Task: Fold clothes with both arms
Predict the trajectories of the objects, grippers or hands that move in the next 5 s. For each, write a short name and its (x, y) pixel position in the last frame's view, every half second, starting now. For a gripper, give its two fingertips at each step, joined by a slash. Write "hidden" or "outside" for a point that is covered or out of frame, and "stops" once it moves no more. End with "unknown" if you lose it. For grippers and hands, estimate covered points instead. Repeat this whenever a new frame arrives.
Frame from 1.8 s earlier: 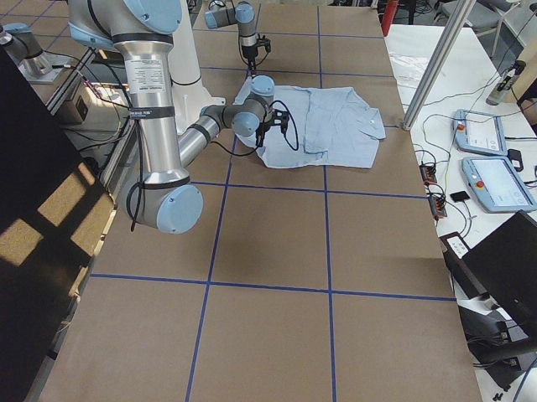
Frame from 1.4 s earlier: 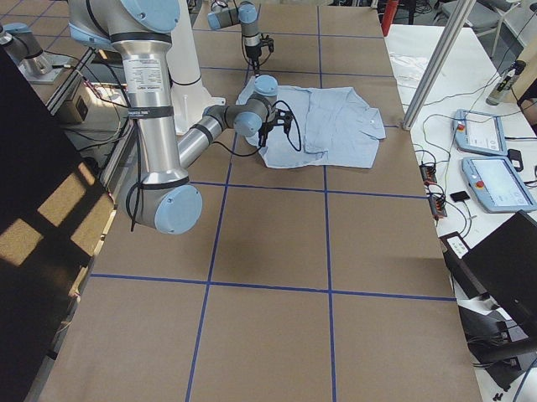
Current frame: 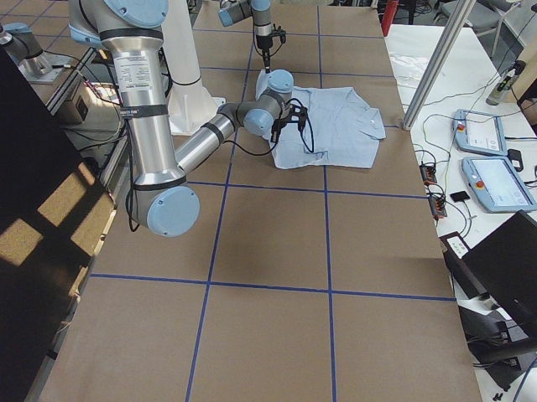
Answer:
light blue shirt: (320, 126) (326, 124) (333, 123) (337, 123) (339, 124) stops
robot's left gripper: (271, 72)/(271, 72) (292, 62)/(292, 62) (315, 63)/(315, 63) (330, 64)/(330, 64) (336, 71)/(336, 71) (340, 75)/(340, 75) (343, 75)/(343, 75) (345, 75)/(345, 75) (345, 75)/(345, 75) (345, 69)/(348, 73) (344, 67)/(348, 71)
robot's right gripper: (278, 139)/(278, 139) (296, 132)/(296, 132) (321, 129)/(321, 129) (343, 131)/(343, 131) (356, 137)/(356, 137) (363, 140)/(363, 140) (365, 144)/(365, 144) (366, 141)/(366, 141) (366, 142)/(366, 142) (366, 139)/(364, 148) (349, 136)/(346, 154)

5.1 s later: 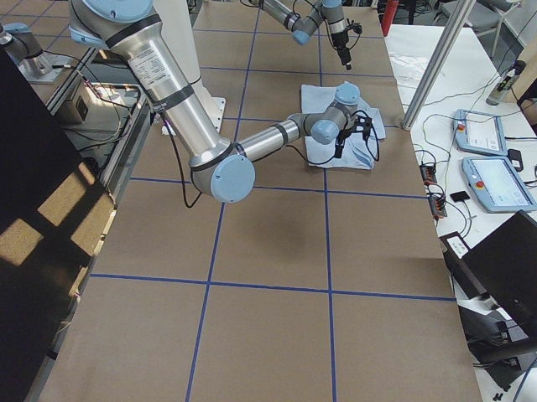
light blue shirt: (341, 127) (341, 127) (341, 127) (339, 129) (335, 132) (331, 135) (304, 144) (268, 154) (258, 157) stops
robot's left gripper: (344, 66)/(348, 71) (344, 66)/(348, 70) (343, 66)/(348, 70) (343, 66)/(347, 70) (343, 66)/(347, 70) (343, 66)/(347, 70) (343, 66)/(347, 70) (342, 66)/(347, 70) (341, 66)/(346, 71) (330, 72)/(334, 75) (298, 87)/(305, 91)
robot's right gripper: (342, 139)/(339, 157) (322, 152)/(319, 169) (317, 157)/(315, 172) (317, 162)/(316, 164) (317, 162)/(317, 162) (301, 164)/(301, 164) (263, 163)/(263, 163) (208, 152)/(208, 152) (190, 141)/(191, 149) (232, 120)/(232, 139) (262, 111)/(262, 133)

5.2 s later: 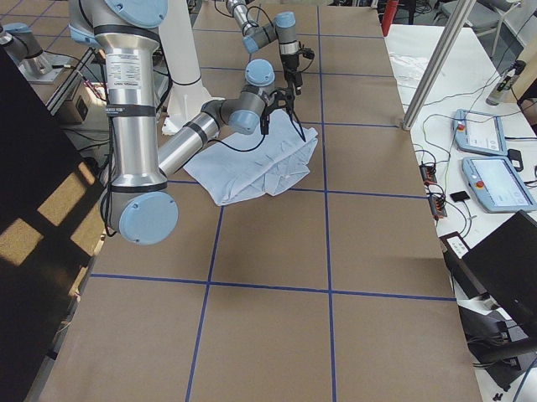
light blue shirt: (254, 158) (254, 158) (254, 158) (254, 158) (254, 158) (255, 158) (274, 147) (291, 138) (297, 137) (303, 136) (307, 135)
robot's left gripper: (286, 95)/(293, 99) (273, 104)/(279, 111) (273, 108)/(279, 114) (273, 109)/(279, 115) (274, 112)/(278, 116) (278, 113)/(278, 113) (299, 102)/(300, 102) (337, 106)/(337, 106) (354, 109)/(354, 109) (358, 108)/(358, 108) (360, 106)/(360, 106)

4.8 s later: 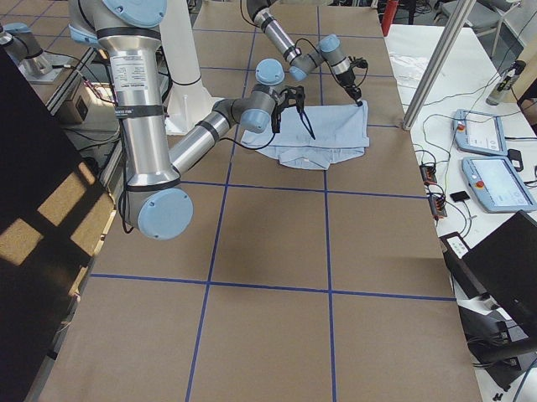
robot's left gripper: (359, 107)/(359, 107) (359, 105)/(361, 106) (356, 94)/(363, 97) (344, 74)/(349, 78) (340, 68)/(344, 73) stops
robot's right gripper: (278, 109)/(277, 130) (278, 110)/(278, 131) (279, 112)/(279, 133) (277, 112)/(278, 129) (269, 121)/(274, 133) (261, 133)/(267, 144) (262, 137)/(268, 147) (266, 143)/(273, 153) (265, 161)/(272, 172) (270, 155)/(278, 167) (289, 130)/(297, 142)

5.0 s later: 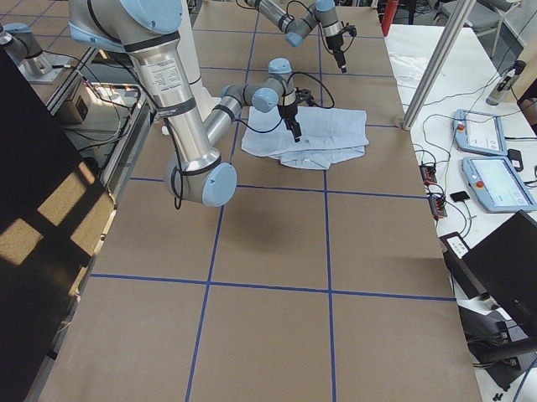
robot's right gripper: (288, 131)/(296, 142) (303, 129)/(312, 139) (313, 135)/(322, 145) (316, 137)/(325, 146) (316, 138)/(325, 147) (314, 140)/(323, 149) (314, 142)/(323, 151) (317, 150)/(328, 159) (328, 160)/(340, 170) (335, 148)/(347, 159) (327, 135)/(337, 148)

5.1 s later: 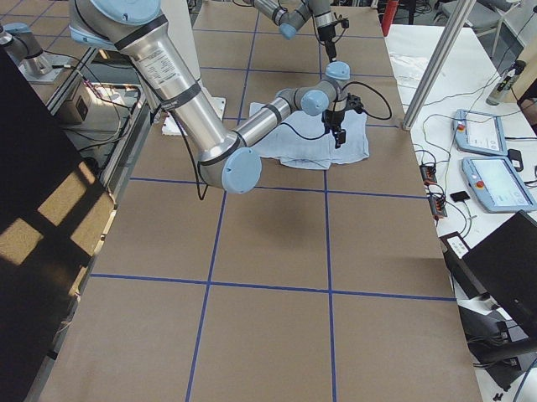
robot's left gripper: (328, 64)/(330, 67) (293, 77)/(297, 80) (268, 96)/(274, 100) (258, 102)/(263, 107) (255, 103)/(260, 109) (255, 105)/(259, 109) (256, 105)/(259, 109) (257, 107)/(258, 109) stops
robot's right gripper: (325, 133)/(334, 147) (304, 131)/(309, 147) (285, 130)/(286, 147) (280, 132)/(281, 149) (279, 132)/(280, 149) (279, 132)/(279, 149) (279, 132)/(279, 148) (279, 131)/(279, 148) (276, 127)/(275, 144) (266, 120)/(260, 134) (253, 124)/(245, 137)

